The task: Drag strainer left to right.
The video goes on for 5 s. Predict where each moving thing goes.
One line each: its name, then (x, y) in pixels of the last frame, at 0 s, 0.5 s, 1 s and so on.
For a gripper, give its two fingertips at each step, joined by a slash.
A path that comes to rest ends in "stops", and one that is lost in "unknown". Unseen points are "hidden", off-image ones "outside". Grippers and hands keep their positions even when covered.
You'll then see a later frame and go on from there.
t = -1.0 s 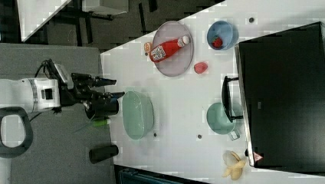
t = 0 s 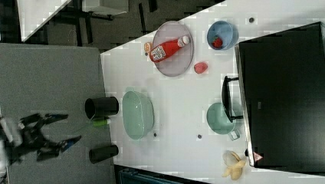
green oval strainer: (138, 115) (138, 115) (138, 115) (139, 115) (140, 115) (144, 114) (153, 111) (164, 110) (175, 110) (184, 110) (189, 110)
robot gripper: (68, 116)/(81, 137) (103, 117)/(107, 136) (122, 115)/(124, 133) (135, 111)/(137, 130) (143, 109)/(146, 128) (147, 107)/(150, 126) (156, 102)/(159, 123) (169, 99)/(171, 121) (183, 97)/(183, 119) (190, 97)/(191, 119) (192, 98)/(195, 119)

